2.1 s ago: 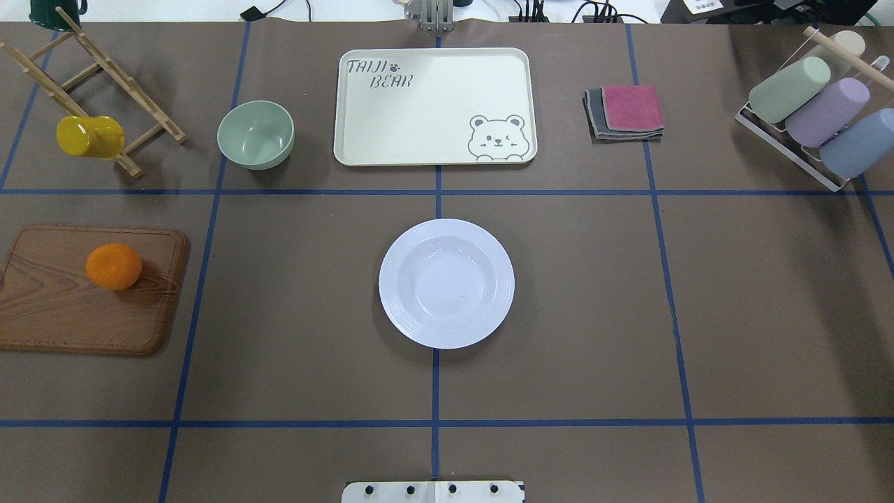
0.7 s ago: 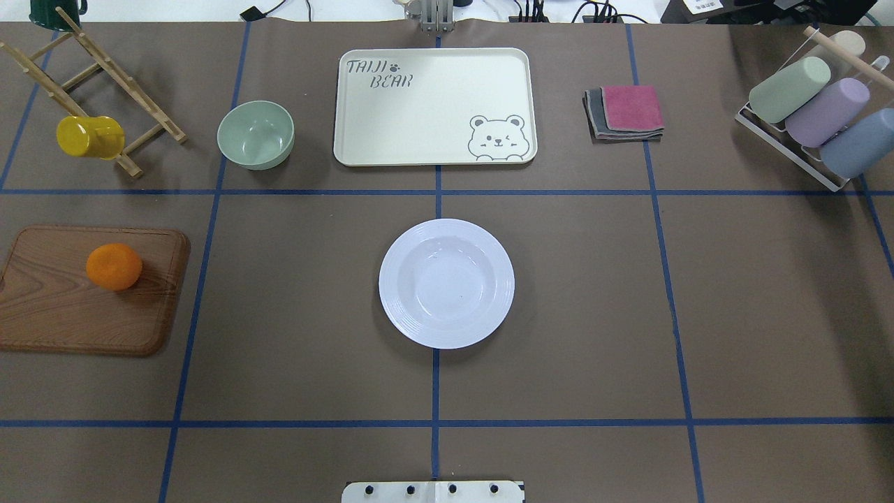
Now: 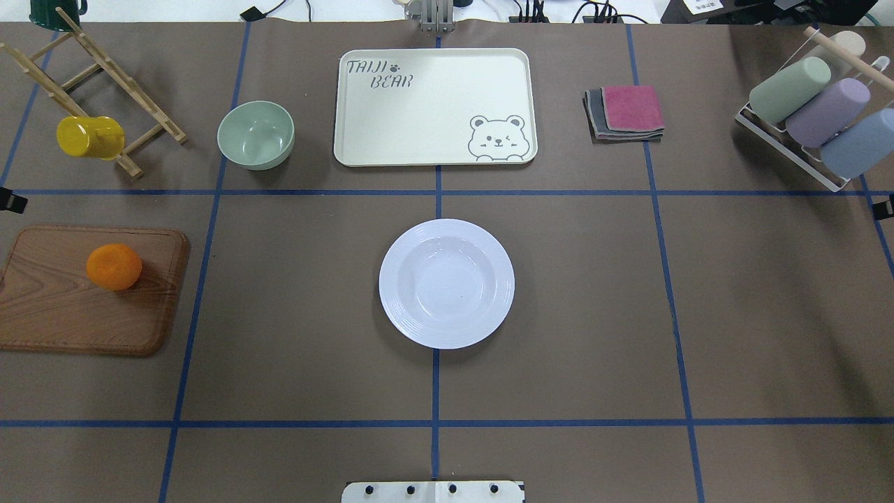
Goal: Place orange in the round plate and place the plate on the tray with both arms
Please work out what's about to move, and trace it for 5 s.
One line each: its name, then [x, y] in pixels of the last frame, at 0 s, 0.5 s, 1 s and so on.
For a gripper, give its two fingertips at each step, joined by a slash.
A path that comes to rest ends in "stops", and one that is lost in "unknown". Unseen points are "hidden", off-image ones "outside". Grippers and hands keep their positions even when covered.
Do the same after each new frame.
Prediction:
orange: [115, 265] [115, 265] [116, 265] [118, 265] [159, 265] [268, 262] [372, 263] [440, 282] [443, 291] stops
robot's left gripper: outside/[44, 211] [83, 237]/[129, 249] [107, 257]/[152, 269] [116, 264]/[160, 277] [135, 259]/[171, 269] [226, 233]/[266, 238] [355, 263]/[397, 263] [422, 287]/[464, 284] [423, 291]/[474, 288] [363, 230]/[418, 231] [138, 159]/[192, 174]
robot's right gripper: [884, 213]/outside [865, 217]/outside [864, 217]/outside [864, 217]/outside [863, 217]/outside [853, 210]/outside [794, 189]/[850, 196] [703, 182]/[758, 196] [629, 190]/[680, 208] [586, 205]/[631, 232] [555, 224]/[592, 257]

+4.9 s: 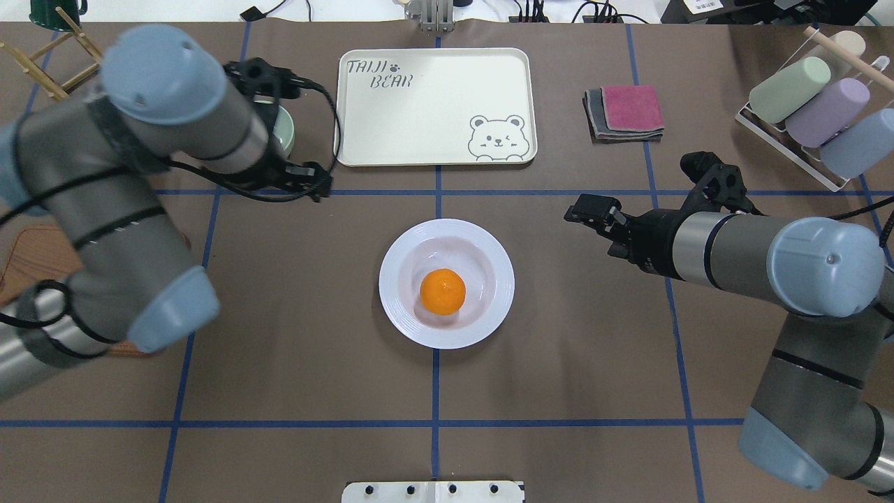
orange: [443, 291] [443, 291] [443, 291] [443, 291] [443, 291] [443, 291] [442, 284] [438, 268] [433, 246] [437, 193] [449, 127]
white round plate: [447, 282] [447, 282] [447, 282] [447, 282] [447, 282] [447, 282] [445, 279] [441, 272] [435, 254] [438, 214] [443, 148]
robot's left gripper: [199, 172]/[253, 185] outside/[21, 176] outside outside outside stops
robot's right gripper: [559, 219]/[599, 252] [547, 249]/[580, 285] [530, 289]/[554, 328] [523, 325]/[541, 362] [511, 326]/[526, 358] [496, 304]/[512, 334] [482, 294]/[496, 321] [485, 299]/[487, 305] [477, 278]/[478, 281] [482, 245]/[482, 247] [487, 172]/[487, 174]

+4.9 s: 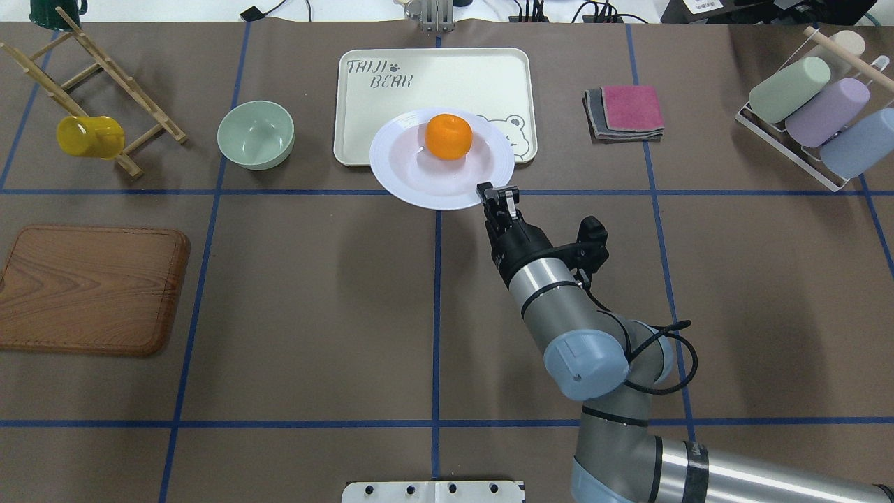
orange: [448, 137] [450, 93] [452, 62] [454, 65] [458, 75] [455, 78] stops
white round plate: [441, 159] [446, 111] [450, 77] [448, 79] [445, 90] stops
robot's right gripper: [483, 190]/[483, 192] [490, 127]/[491, 129] [473, 97]/[473, 99] [463, 108]/[463, 113] [447, 121]/[464, 161] [497, 106]/[537, 140] [637, 89]/[690, 101] [828, 120]/[886, 112] outside outside outside

